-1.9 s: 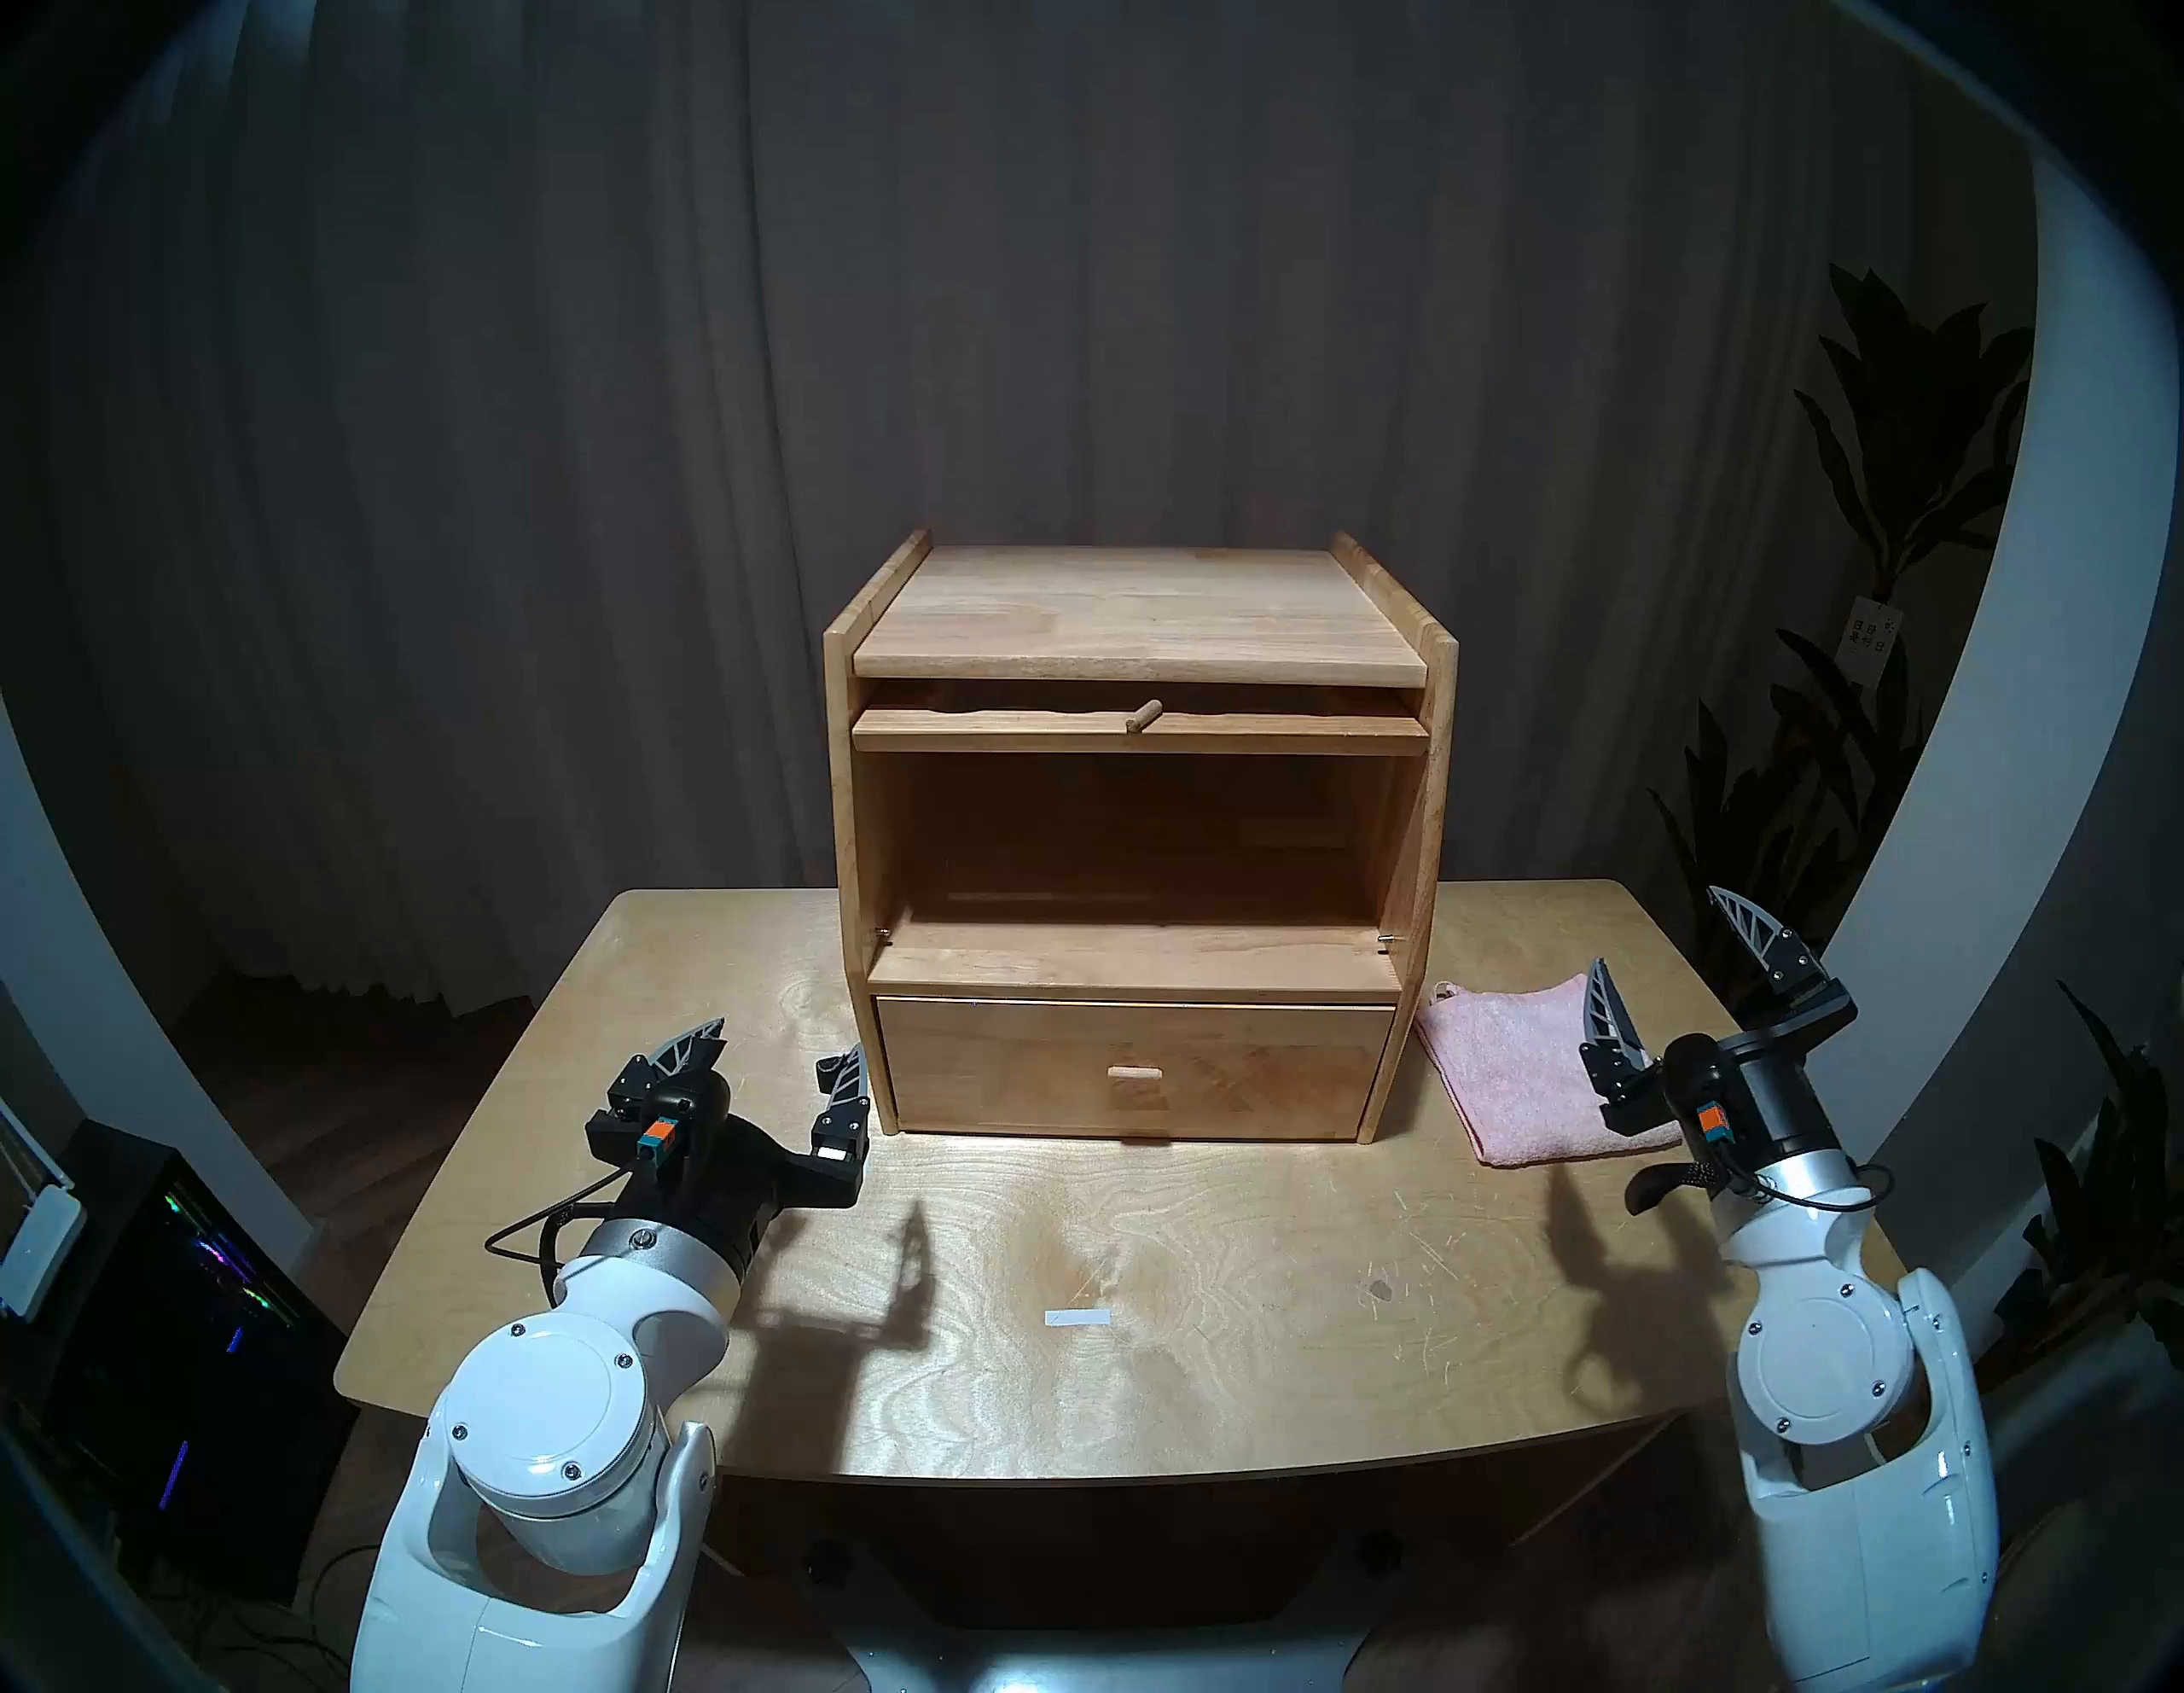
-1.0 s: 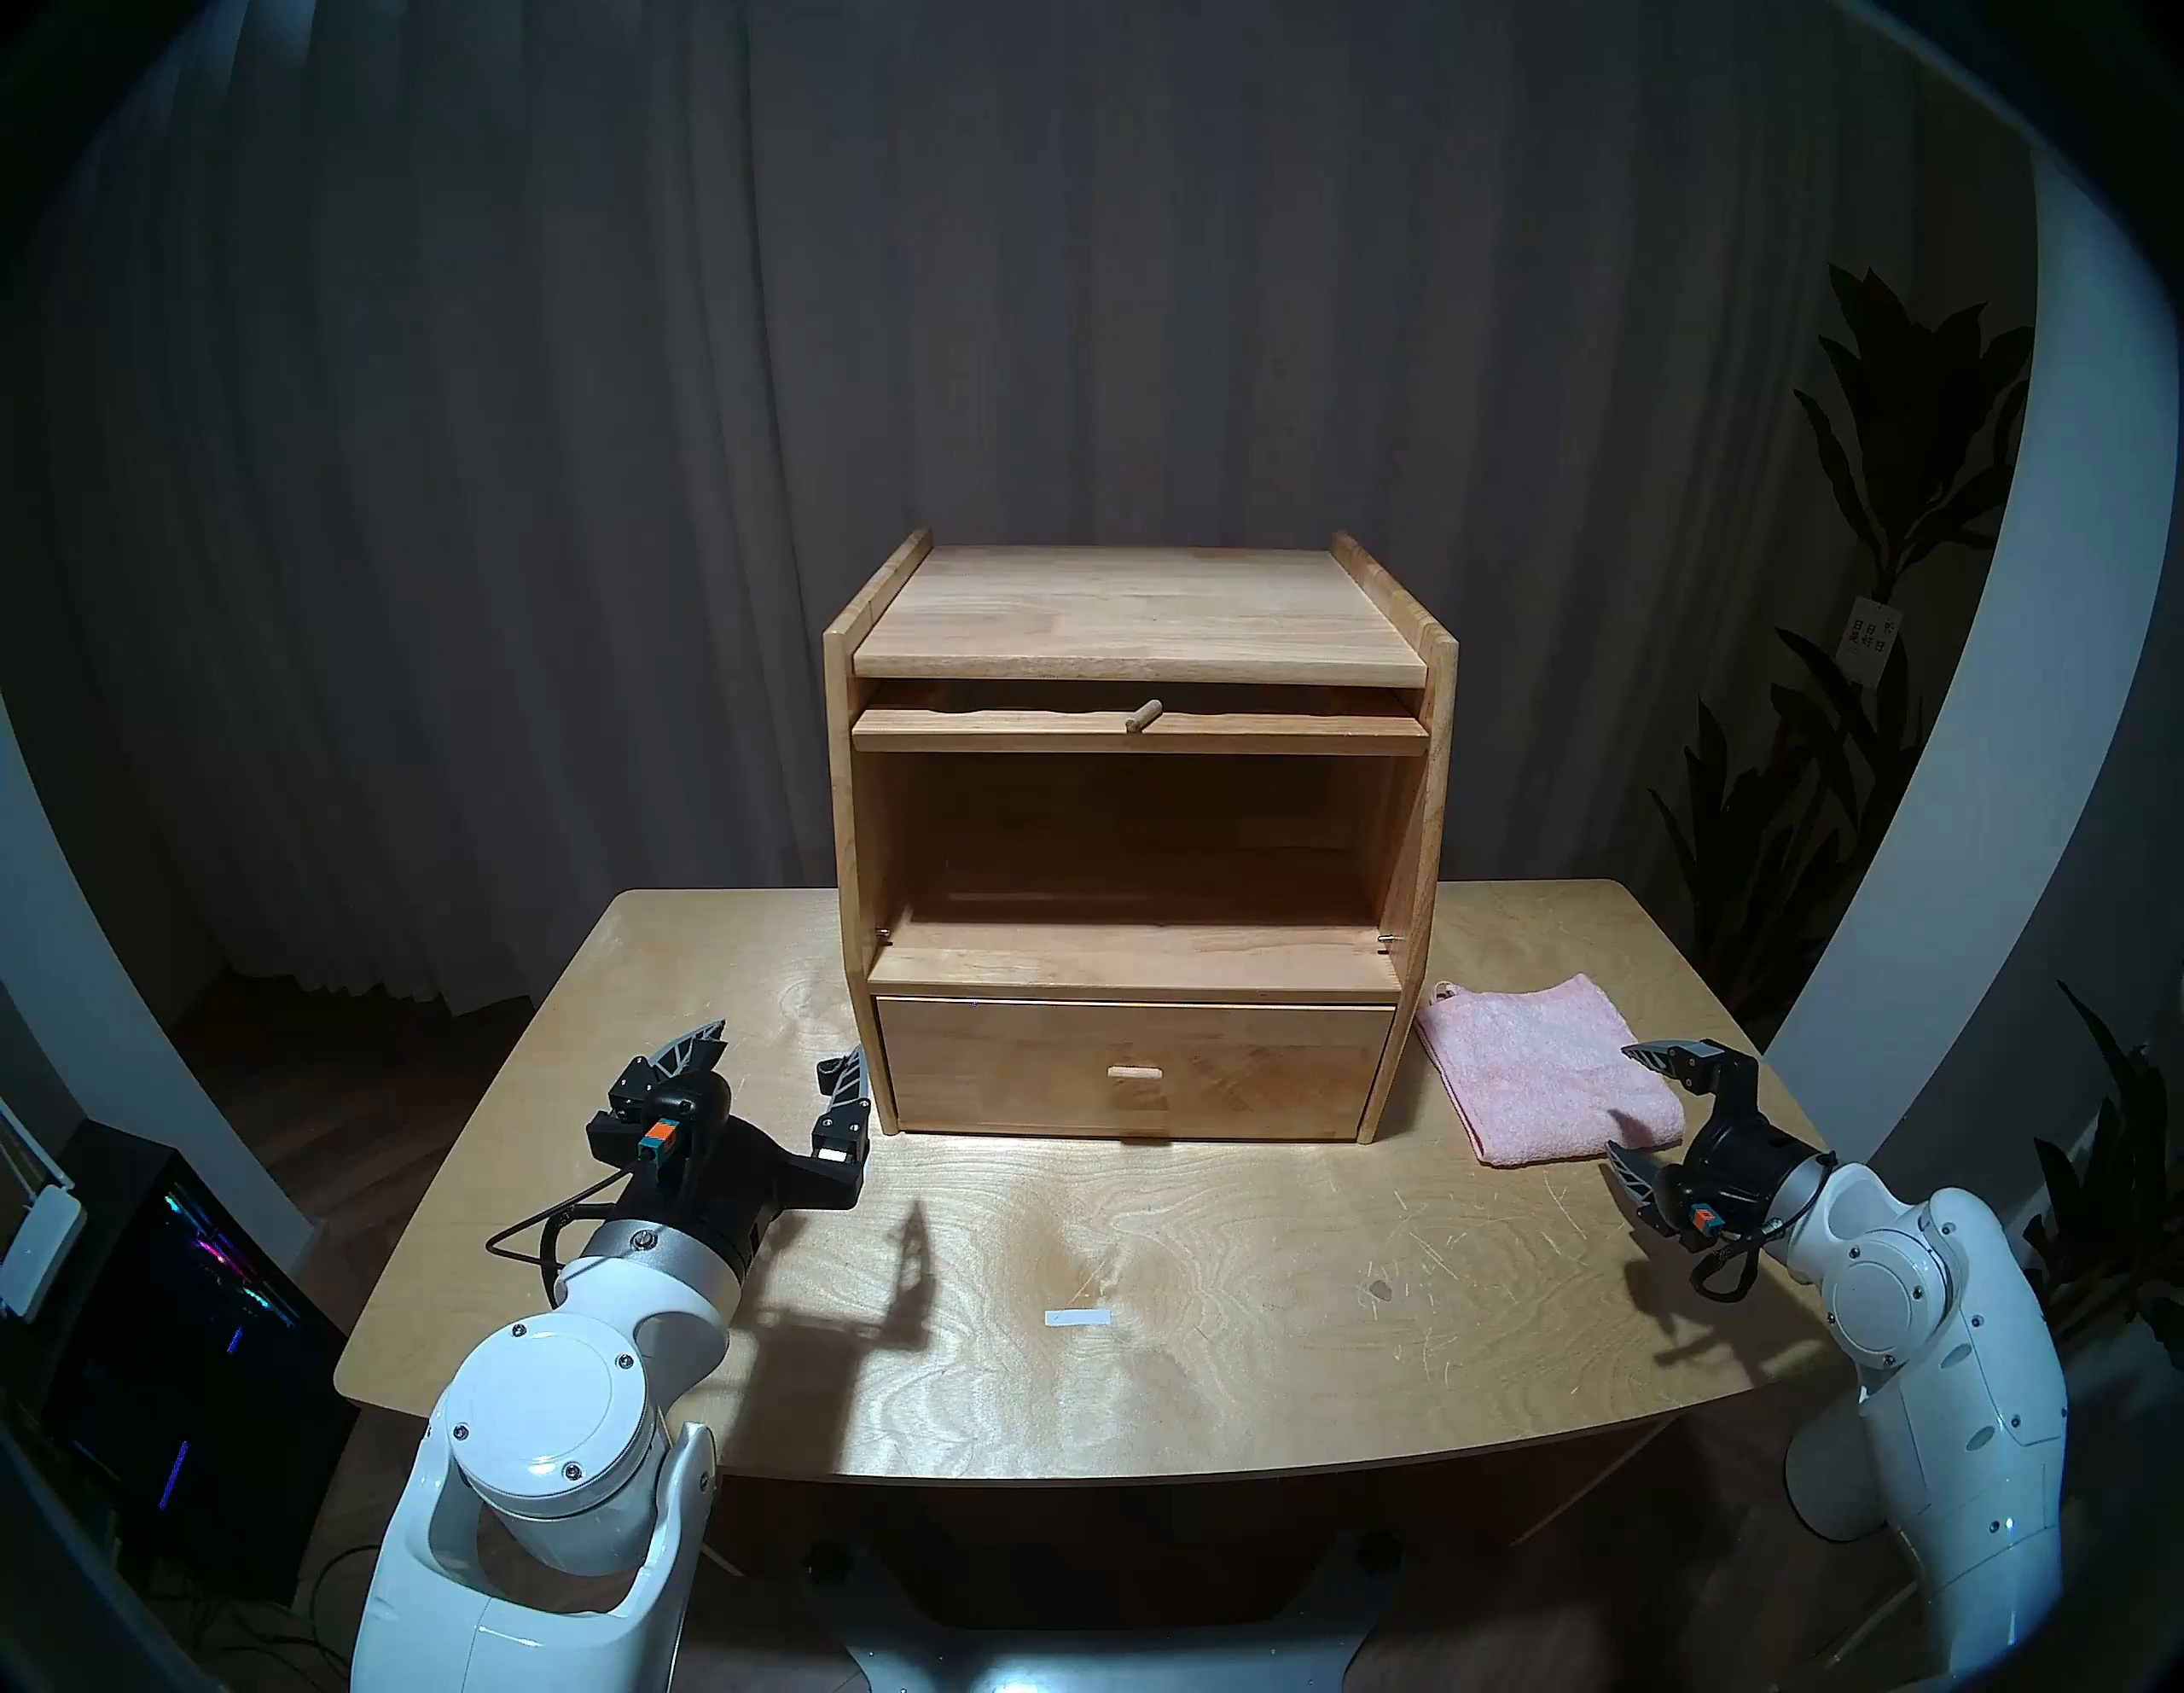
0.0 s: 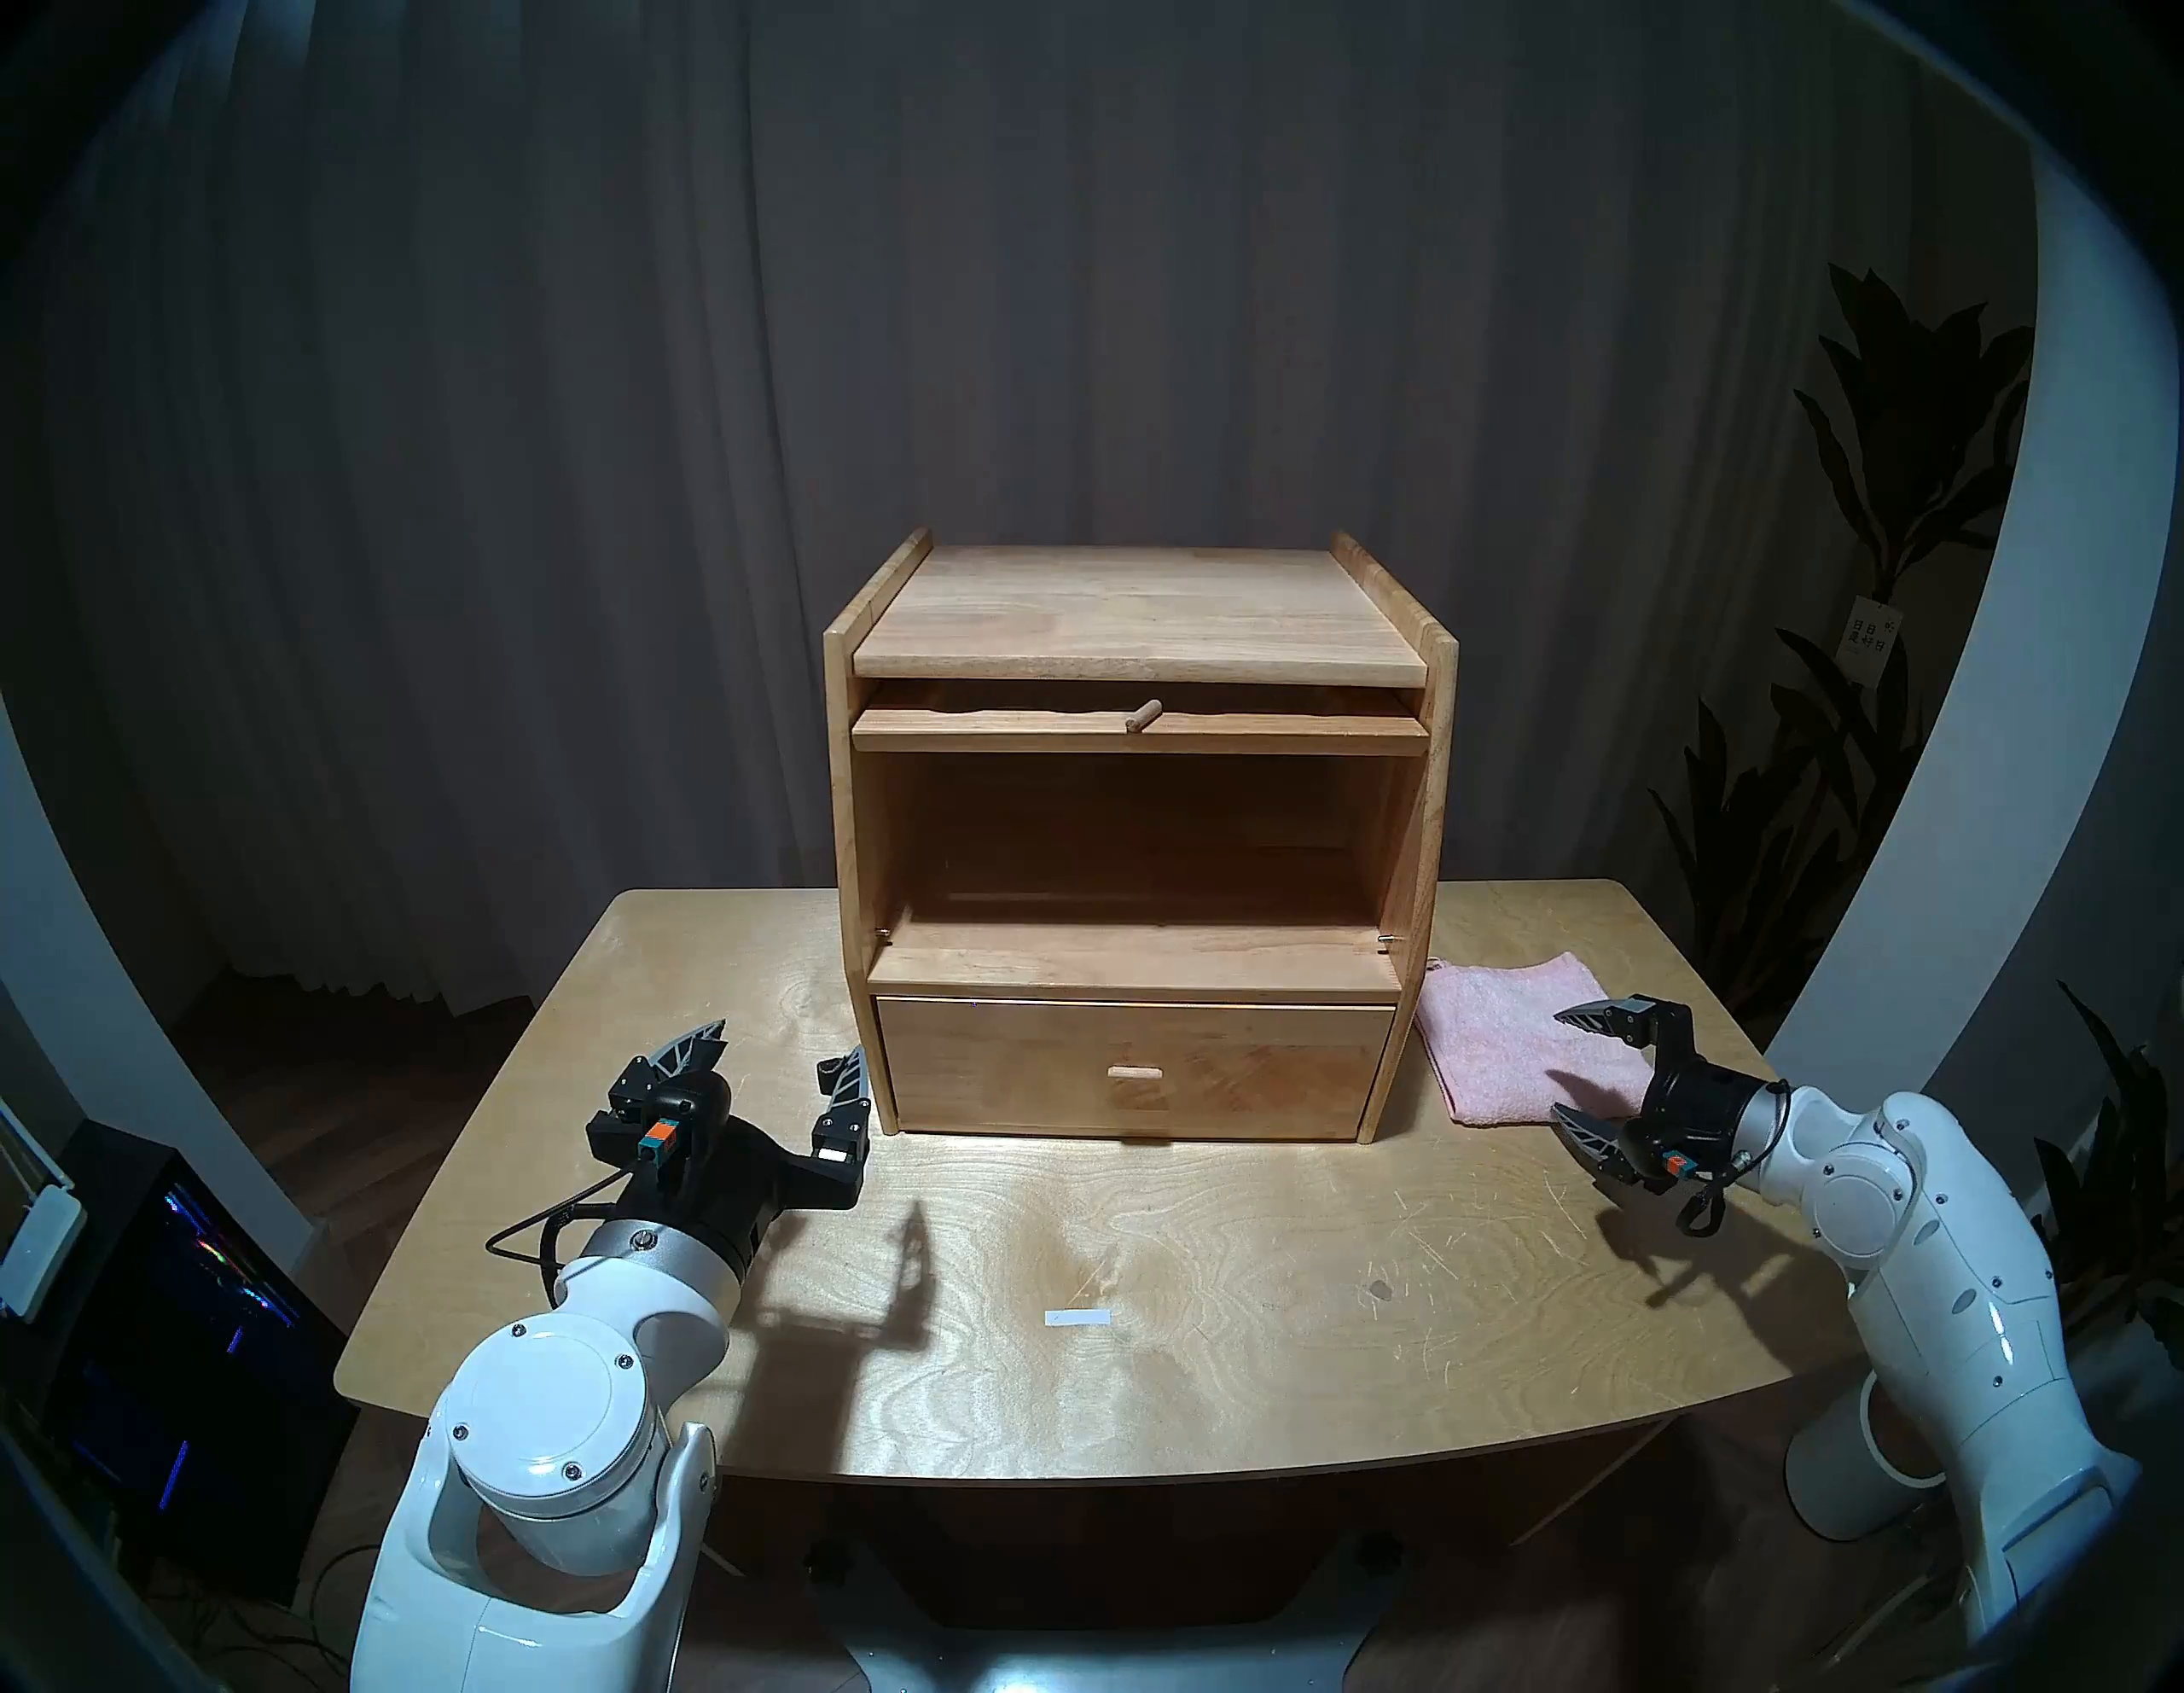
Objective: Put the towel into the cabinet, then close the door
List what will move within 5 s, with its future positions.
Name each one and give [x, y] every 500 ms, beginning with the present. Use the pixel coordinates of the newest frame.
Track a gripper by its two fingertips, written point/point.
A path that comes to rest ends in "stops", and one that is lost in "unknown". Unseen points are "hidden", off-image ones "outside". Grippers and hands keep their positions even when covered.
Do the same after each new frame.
pink towel: [1525, 1041] [1525, 1041] [1525, 1041] [1525, 1025] [1524, 984] [1523, 943] [1508, 886] [1472, 806] [1437, 726] [1346, 741] [1362, 788]
robot's right gripper: [1555, 1017]/[1553, 1103] [1635, 1068]/[1653, 1157] [1548, 1091]/[1562, 1182] [1514, 1043]/[1522, 1127] [1520, 1058]/[1530, 1133] [1539, 1016]/[1539, 1019] [1579, 746]/[1577, 750] [1609, 596]/[1605, 600] [1546, 582]/[1541, 585] [1464, 589]/[1458, 592] [1450, 646]/[1445, 647]

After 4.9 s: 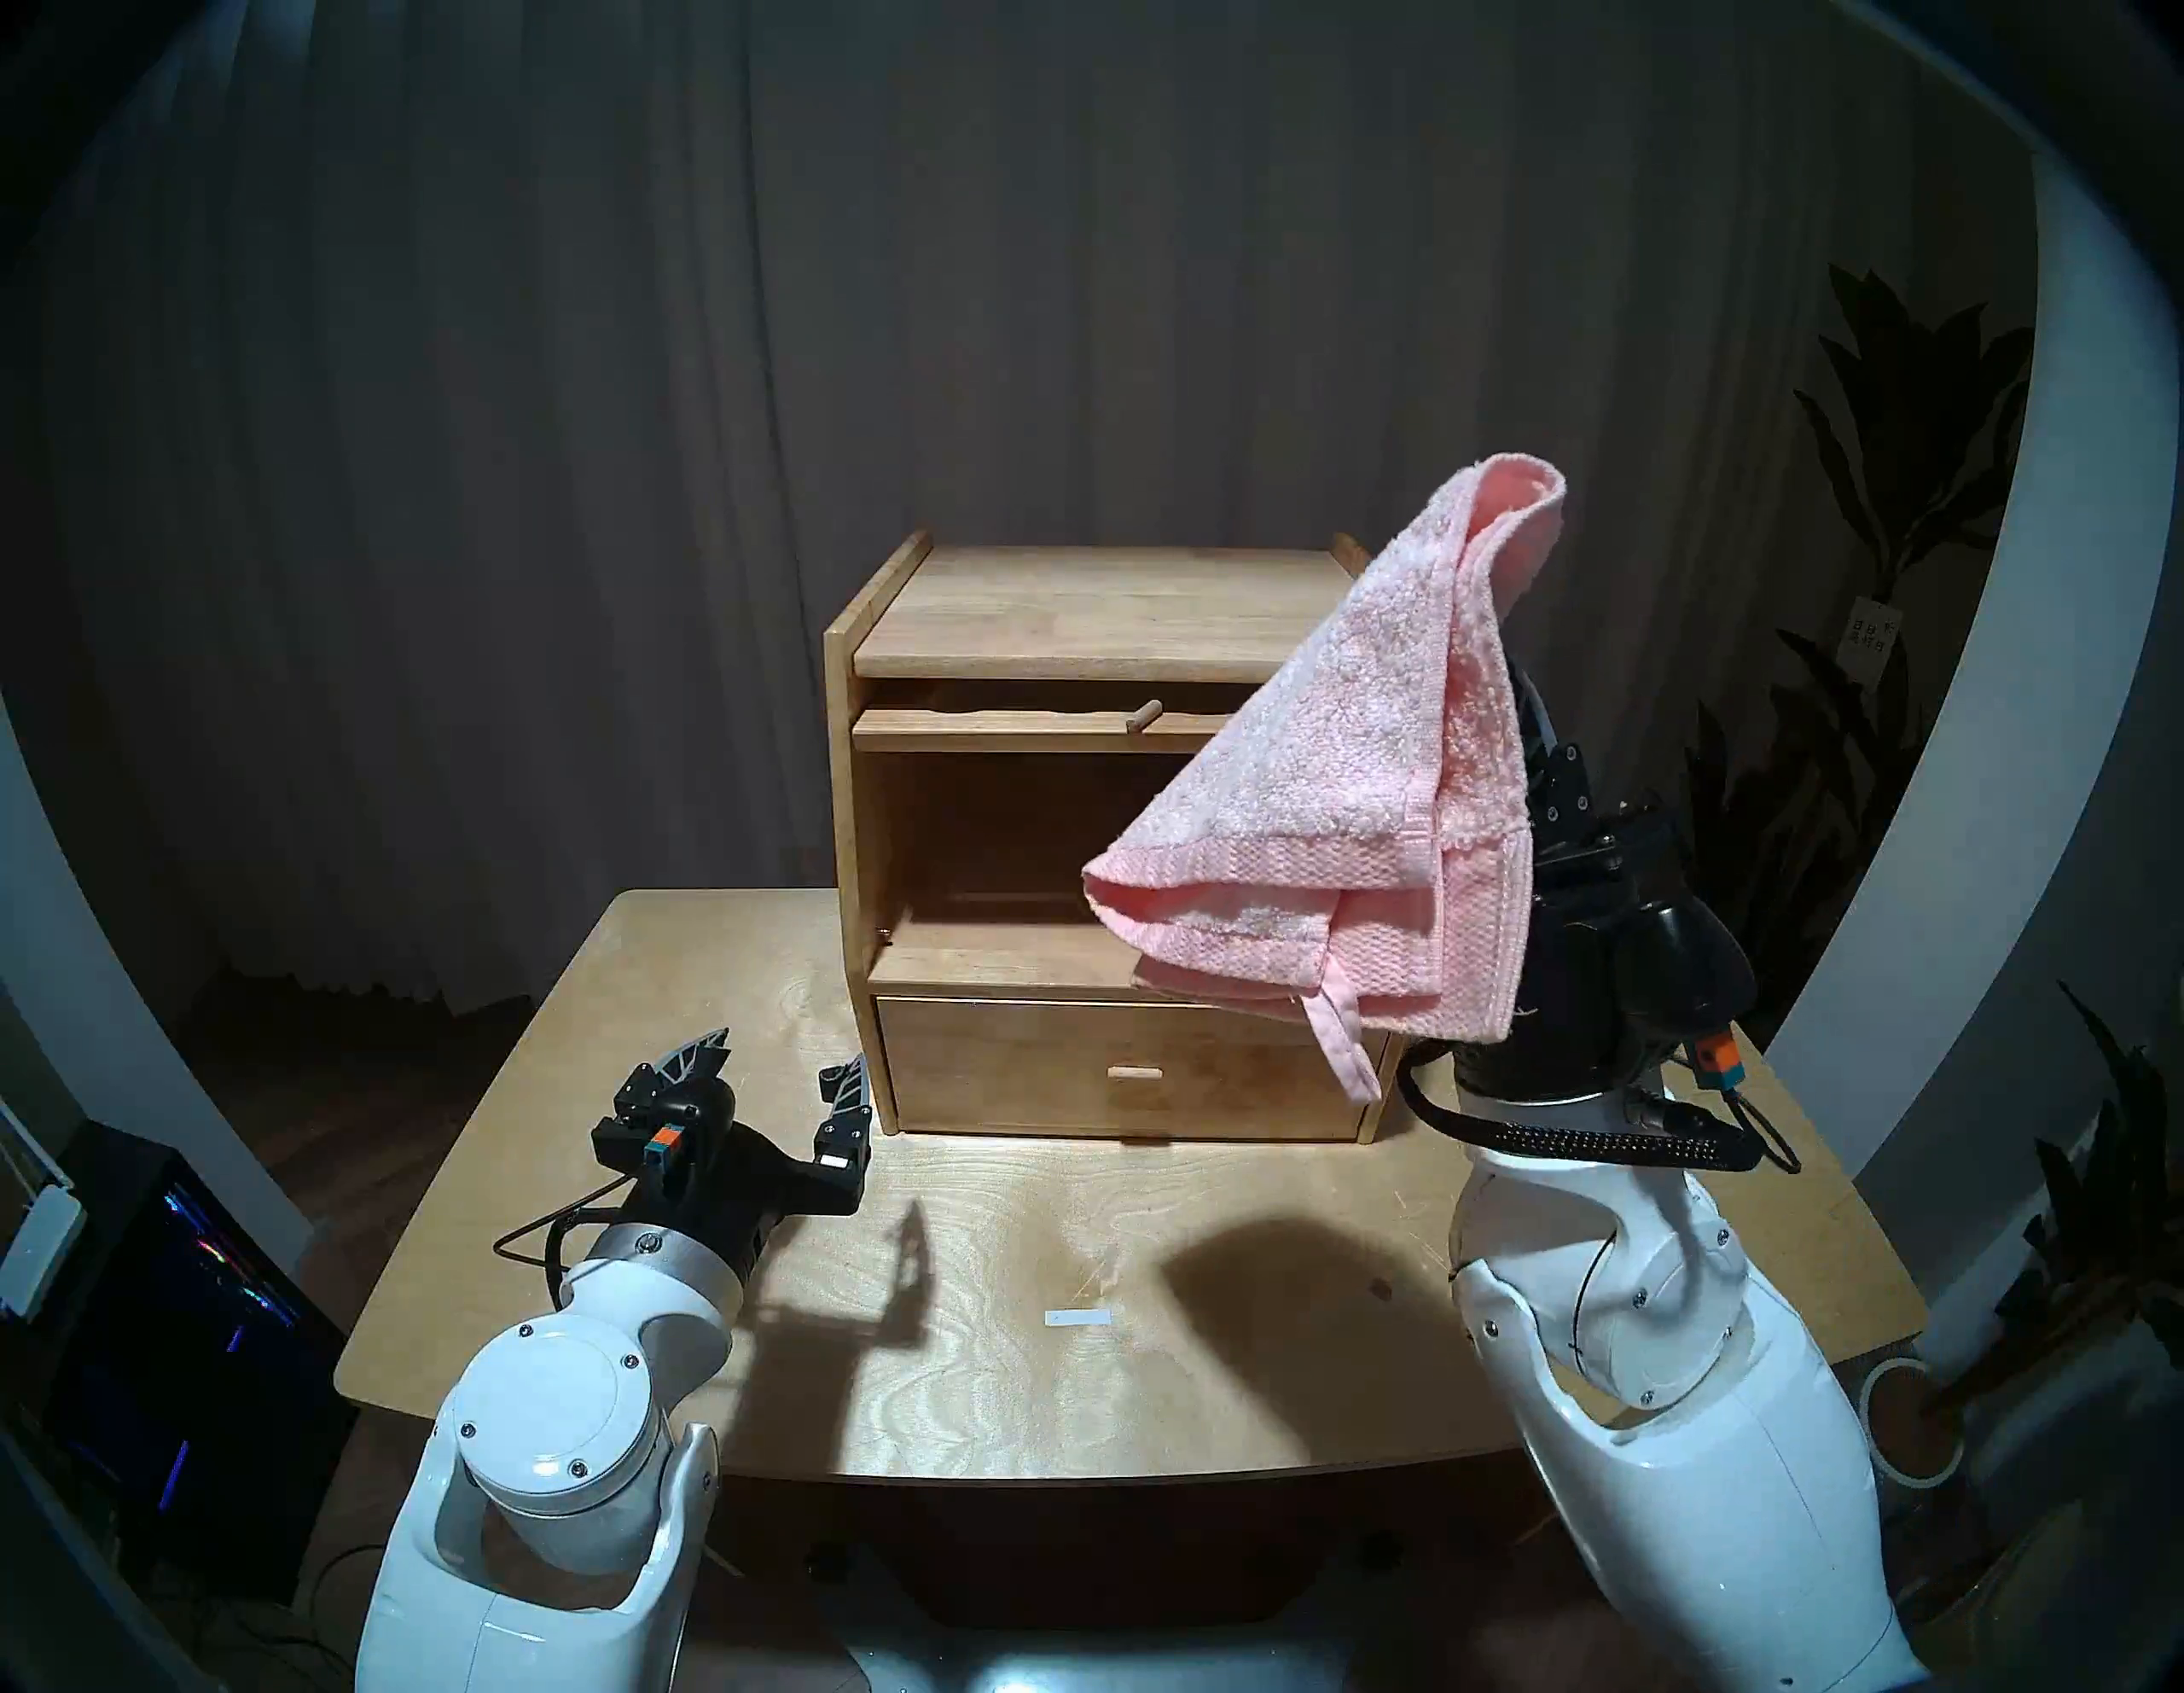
pink towel: [1365, 782] [1348, 812] [1263, 845] [1177, 878] [1119, 865] [1076, 844] [1074, 845] [1102, 830] [1104, 821] [1131, 830] [1166, 843]
robot's right gripper: [1458, 614]/[1452, 616] [1425, 697]/[1421, 698] [1281, 787]/[1277, 788] [1233, 818]/[1229, 819] [1182, 796]/[1179, 797] [1148, 749]/[1145, 750] [1127, 774]/[1123, 776] [1163, 775]/[1160, 776] [1143, 746]/[1140, 747] [1131, 747]/[1128, 748] [1198, 741]/[1119, 798]

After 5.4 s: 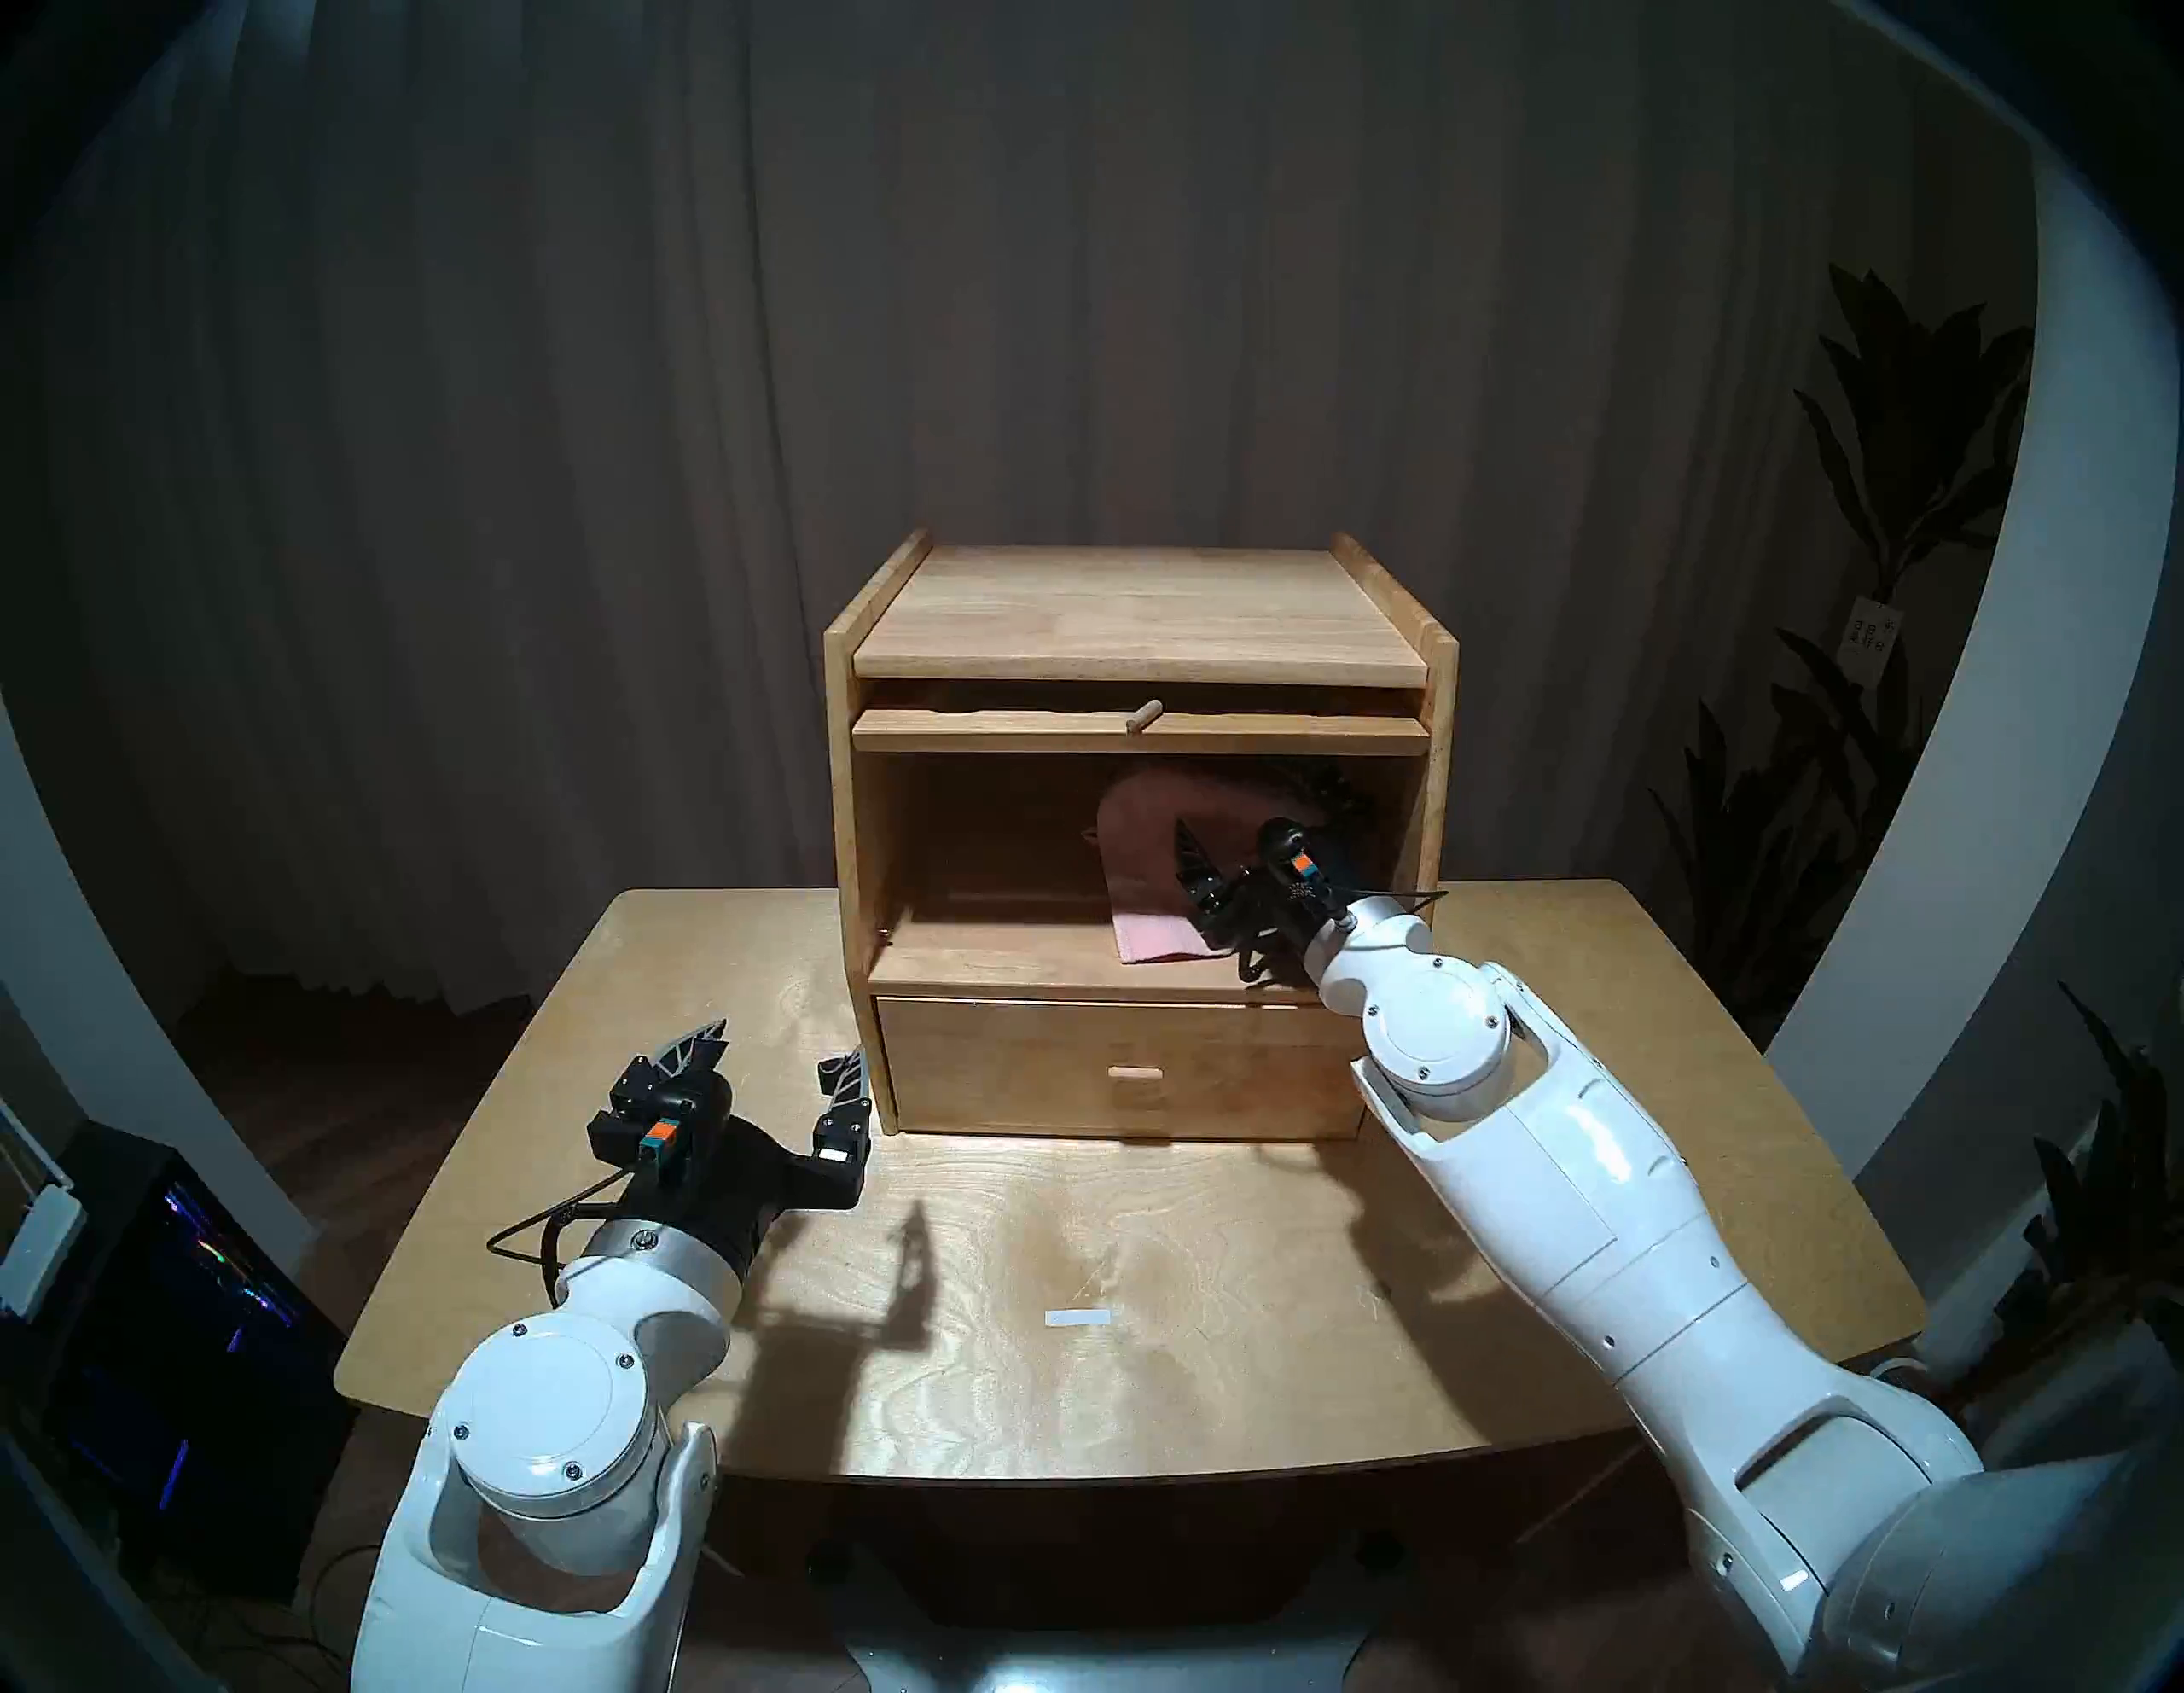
robot's right gripper: [1260, 757]/[1180, 817] [1255, 729]/[1166, 790] [1238, 750]/[1147, 808] [1223, 855]/[1192, 878] [1288, 865]/[1284, 867] [1271, 921]/[1268, 923] [1247, 905]/[1245, 907] [1228, 902]/[1225, 904] [1204, 866]/[1202, 867] [1190, 801]/[1130, 843] [1174, 843]/[1093, 923]

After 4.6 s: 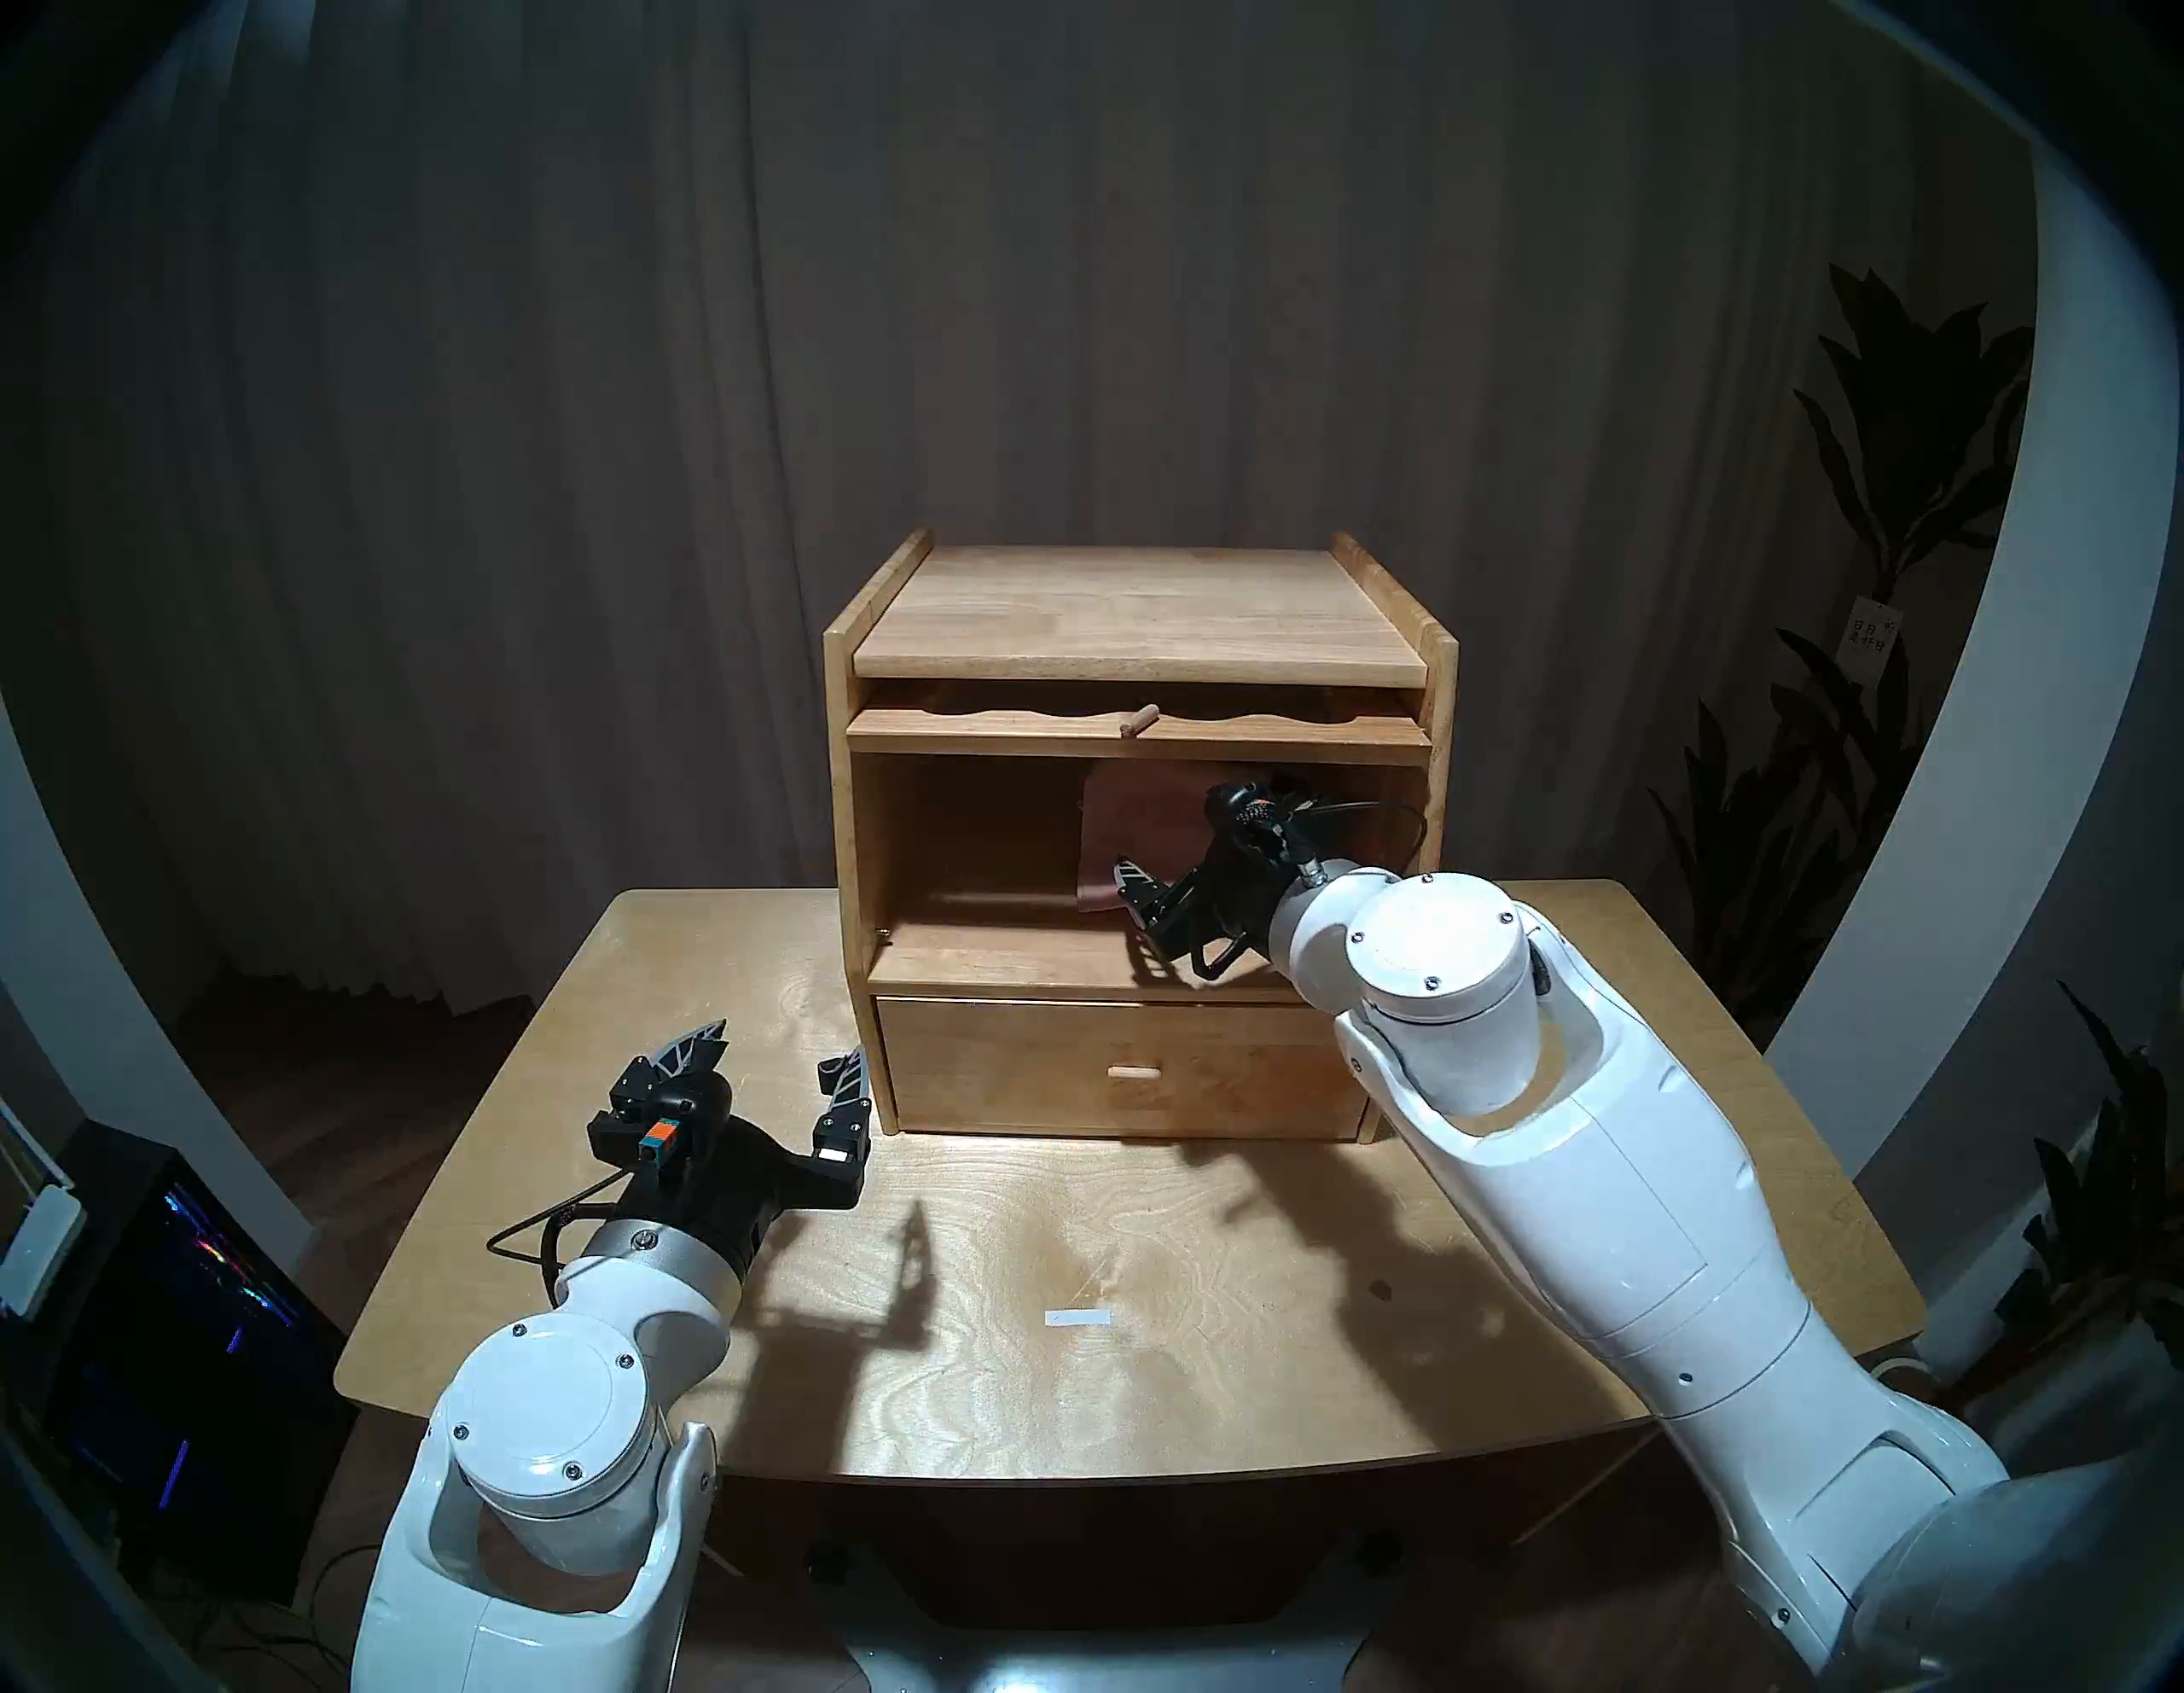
robot's left gripper: [731, 1029]/[851, 1052] [731, 1030]/[851, 1053] [732, 1032]/[851, 1055] [732, 1032]/[852, 1055] [732, 1031]/[851, 1054] [723, 1001]/[848, 1031] [774, 900]/[902, 963] [944, 823]/[1018, 941] [973, 854]/[983, 971] [974, 802]/[1000, 925] [979, 756]/[1004, 879]
robot's right gripper: [1208, 794]/[1123, 856] [1168, 853]/[1088, 937] [1248, 768]/[1161, 874] [1483, 642]/[1366, 732] [1750, 707]/[1619, 747] [1697, 872]/[1579, 896] [1707, 874]/[1592, 895] [1714, 854]/[1597, 875] stops

